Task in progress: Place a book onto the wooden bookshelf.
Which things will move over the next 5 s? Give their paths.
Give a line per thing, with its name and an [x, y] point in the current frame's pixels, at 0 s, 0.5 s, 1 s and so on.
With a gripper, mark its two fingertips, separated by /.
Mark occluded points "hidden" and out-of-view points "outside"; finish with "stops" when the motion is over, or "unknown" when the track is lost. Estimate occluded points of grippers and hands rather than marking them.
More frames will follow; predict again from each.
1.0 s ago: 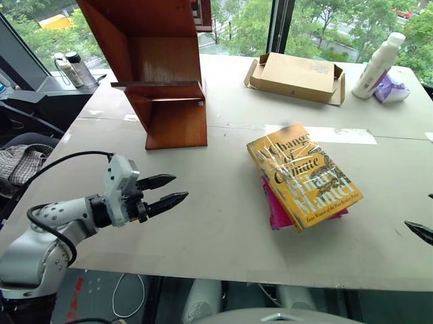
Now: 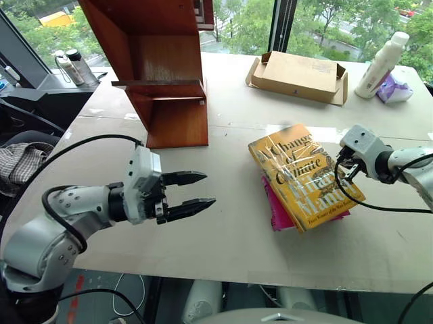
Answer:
yellow hardcover book: [303, 174] [286, 179] [279, 181] [267, 185] [260, 187] [260, 187] [259, 186] [264, 122] [288, 4] [185, 67] [173, 72]
pink paperback book: [294, 180] [281, 183] [276, 185] [276, 185] [276, 185] [276, 185] [276, 185] [281, 184] [276, 185] [279, 185] [272, 184]
left gripper: [207, 176]/[216, 200] [207, 180]/[217, 204] [202, 188]/[212, 210] [191, 192]/[201, 211] [175, 192]/[186, 206] [203, 191]/[202, 201] [240, 186]/[233, 195] [251, 132]/[244, 140] [267, 0]/[260, 24] [179, 51]/[177, 70] [161, 51]/[158, 87]
right gripper: [336, 174]/[336, 164] [315, 178]/[312, 167] [325, 170]/[323, 160] [305, 177]/[306, 166] [319, 168]/[324, 157] [349, 209]/[351, 170] [352, 222]/[356, 176] [368, 190]/[380, 153] [384, 148]/[408, 118] [369, 125]/[394, 92] [371, 128]/[392, 93]

